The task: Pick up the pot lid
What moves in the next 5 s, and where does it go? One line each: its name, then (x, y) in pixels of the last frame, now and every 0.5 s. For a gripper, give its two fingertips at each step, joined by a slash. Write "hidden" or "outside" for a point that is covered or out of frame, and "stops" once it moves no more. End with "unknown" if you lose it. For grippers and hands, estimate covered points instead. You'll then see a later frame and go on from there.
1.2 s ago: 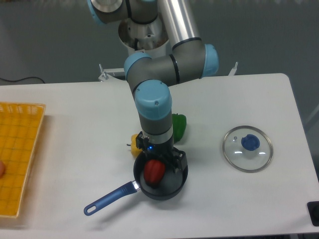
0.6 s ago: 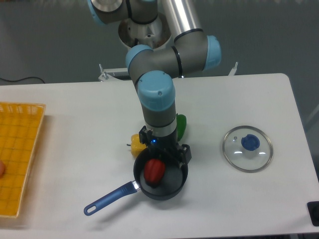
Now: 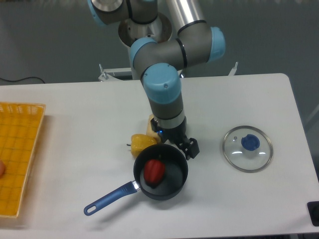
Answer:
gripper: (188, 158)/(166, 142) (208, 149)/(186, 132) (241, 140)/(218, 125) (252, 138)/(232, 120) (255, 142)/(237, 123) (264, 144)/(246, 124) (262, 147)/(242, 129) (261, 150)/(241, 133) (257, 151)/(239, 135) (256, 148)/(244, 137) (255, 146)/(246, 138)

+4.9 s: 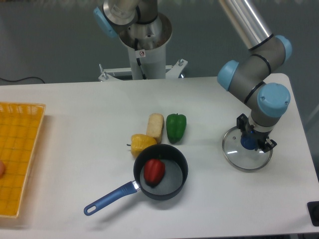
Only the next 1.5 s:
glass pot lid with blue knob: (247, 148) (246, 144) (242, 137) (230, 130)
gripper: (254, 146)/(245, 138) (253, 144)/(245, 136) (249, 136)/(241, 128) (240, 127)/(231, 118)

